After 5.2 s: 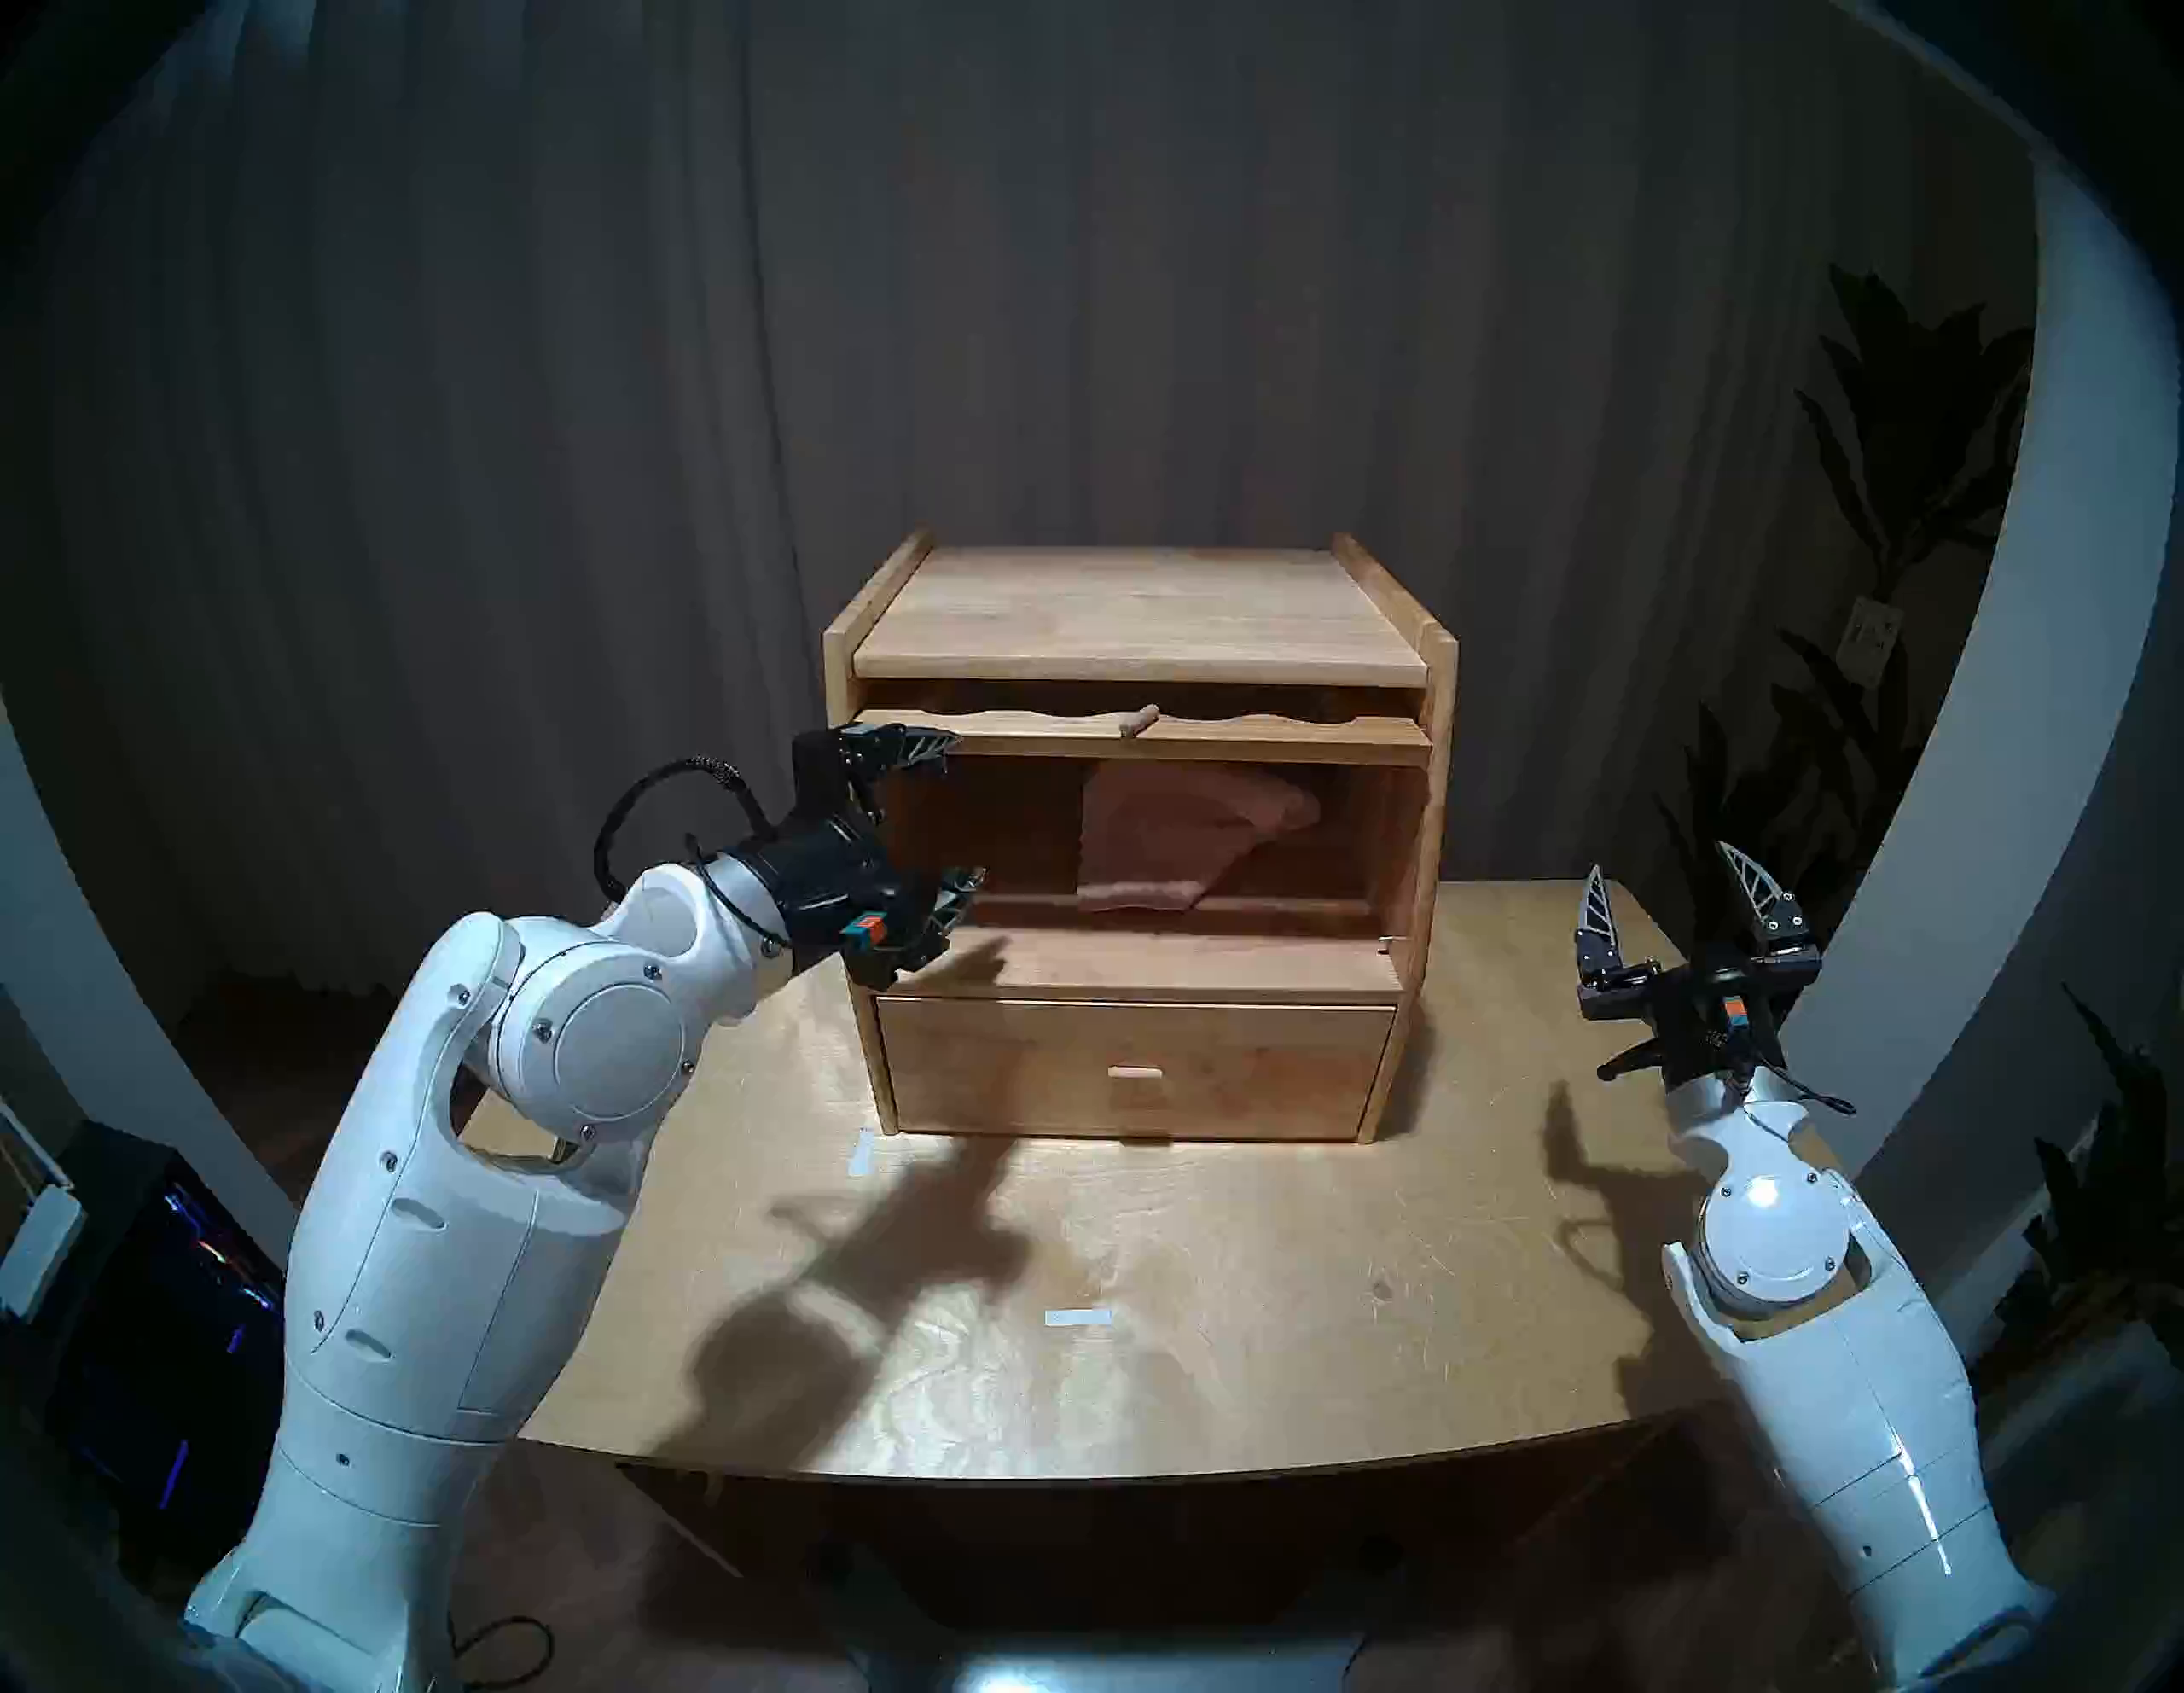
wooden cabinet door with ribbed glass: [1136, 713] [1134, 711] [1132, 709] [1130, 706] [1119, 703] [1140, 713] [1143, 734] [1147, 761] [1147, 778] [1136, 823] [1136, 823]
robot's left gripper: [955, 744]/[977, 863] [978, 699]/[997, 814] [1013, 702]/[1019, 811] [1013, 690]/[1015, 733] [1013, 690]/[1013, 733] [1064, 719]/[1063, 744] [1051, 747]/[1052, 765] [1056, 799]/[1058, 818] [1044, 839]/[1046, 848] [920, 861]/[922, 865] [632, 780]/[637, 783]

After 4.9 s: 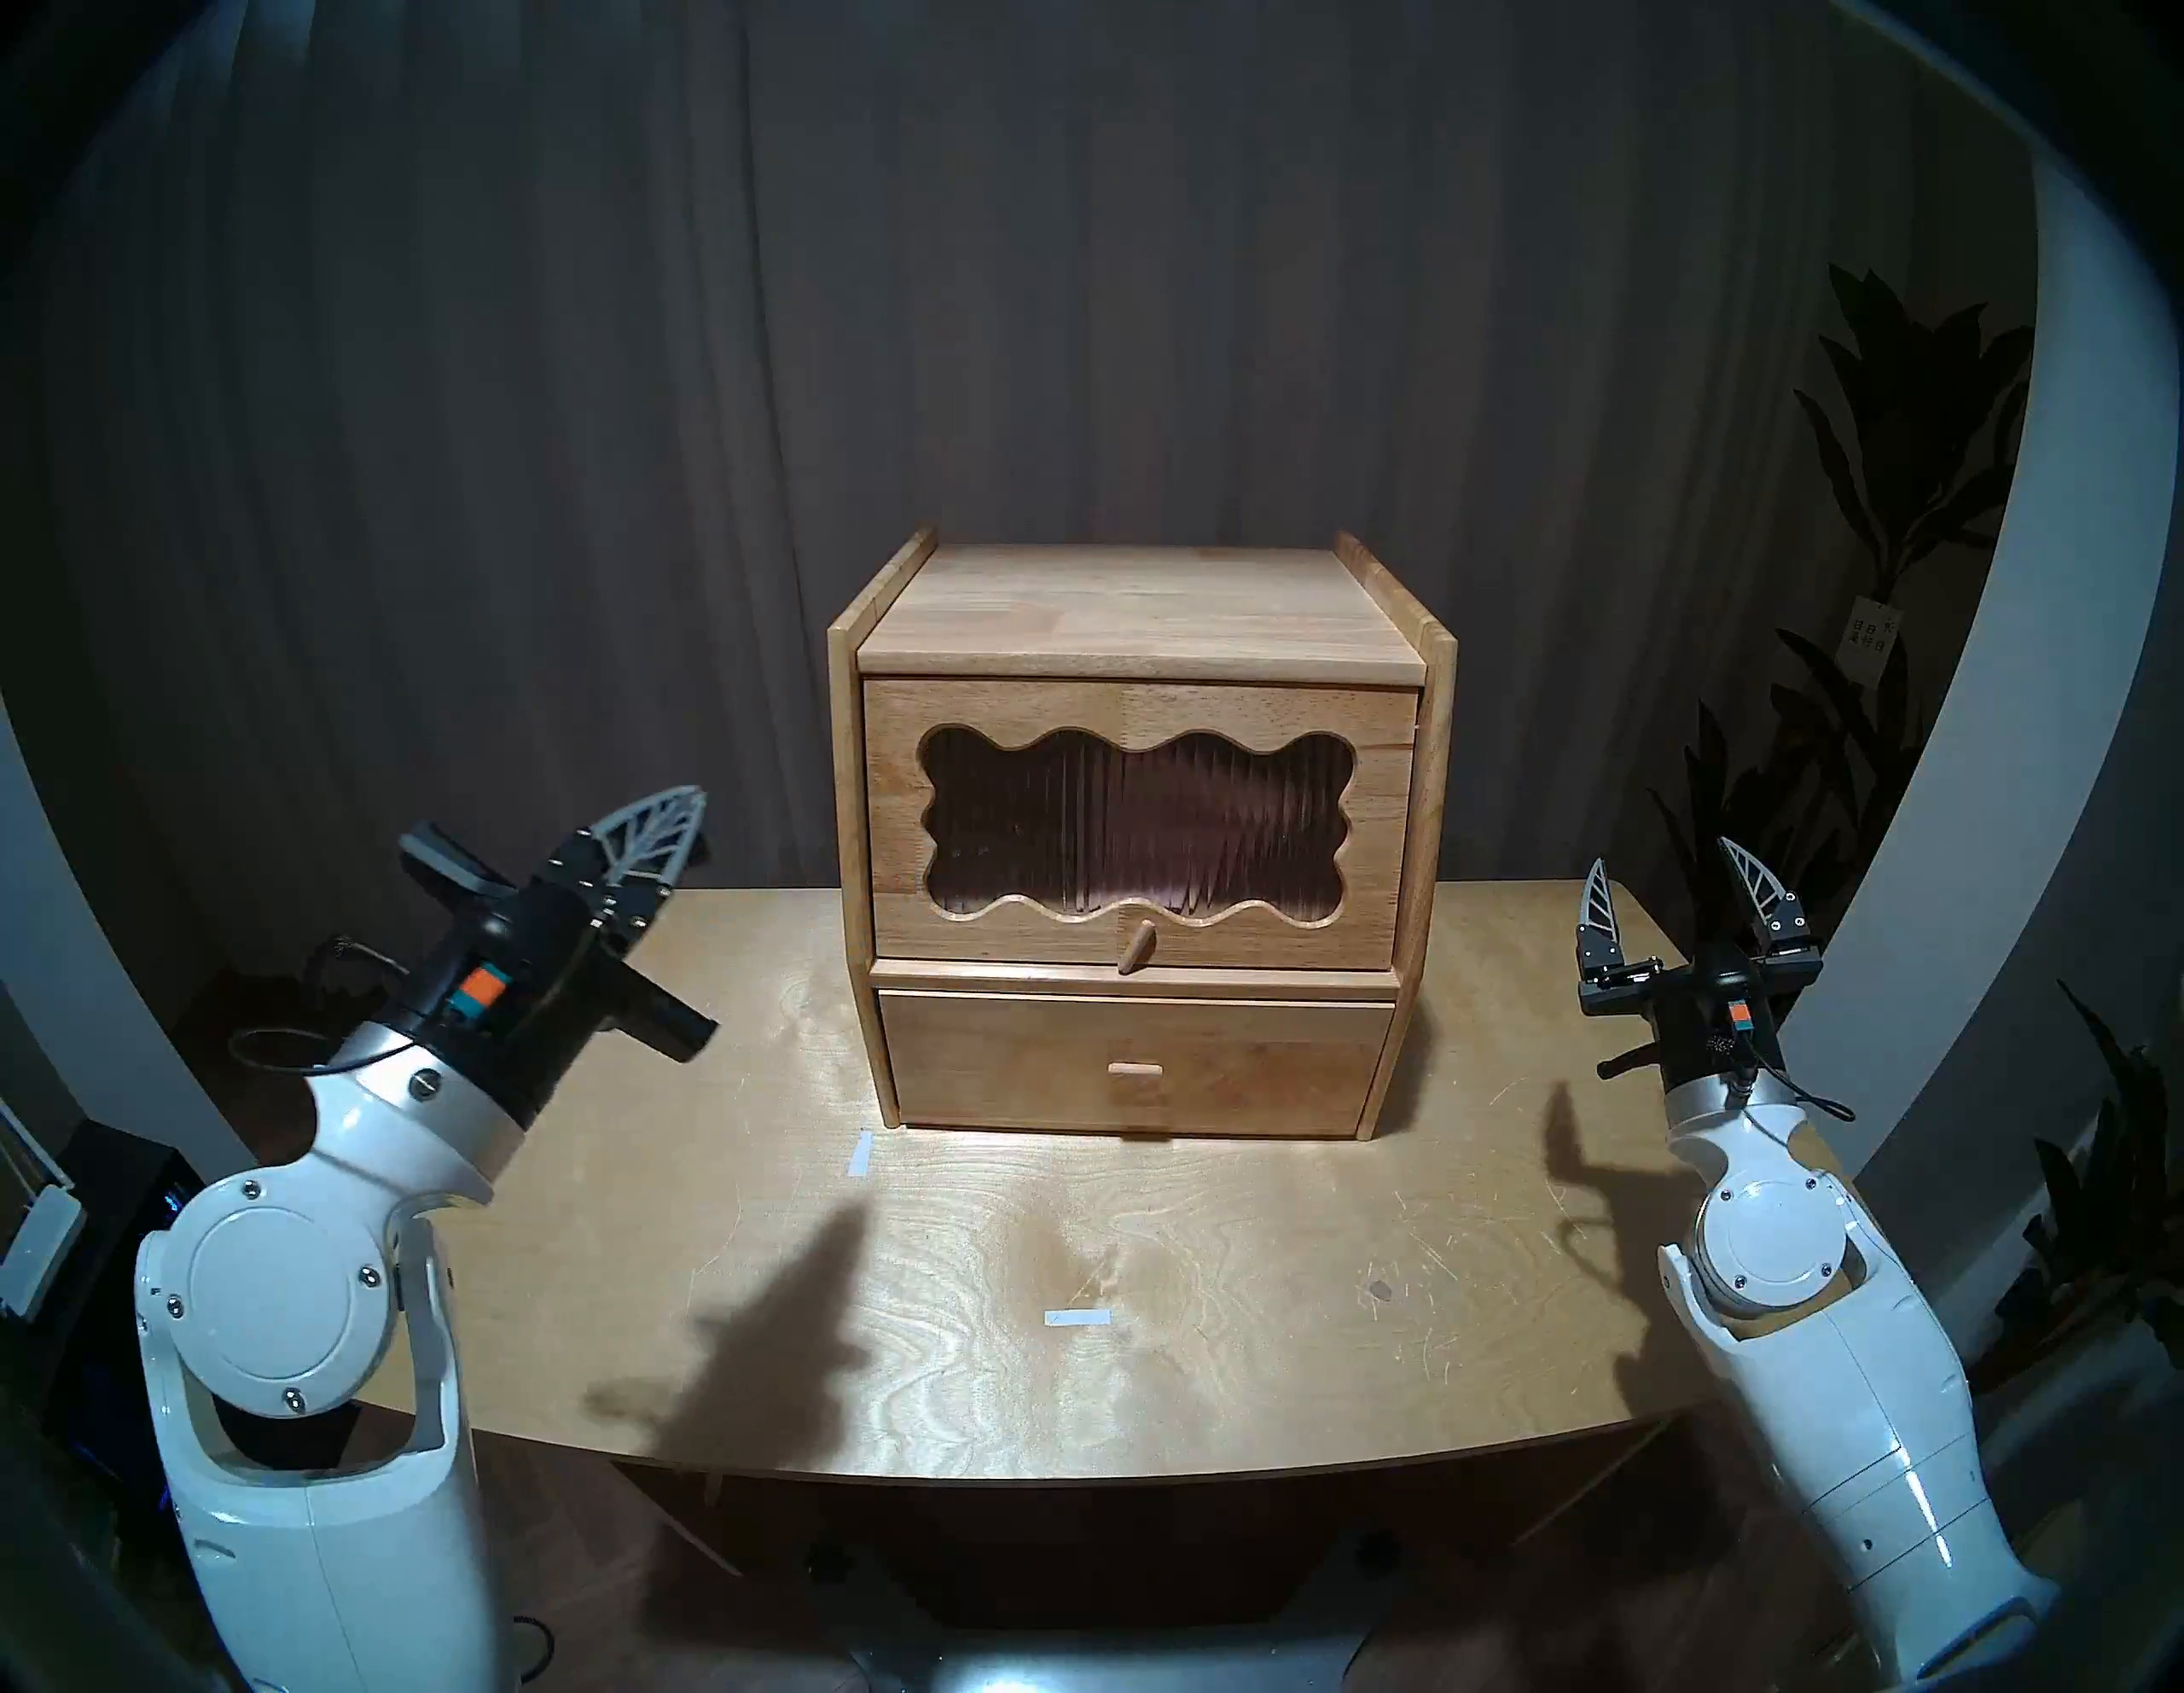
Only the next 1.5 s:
robot's left gripper: [697, 799]/[701, 802] [485, 814]/[489, 814] [502, 849]/[505, 848] [496, 817]/[608, 804]

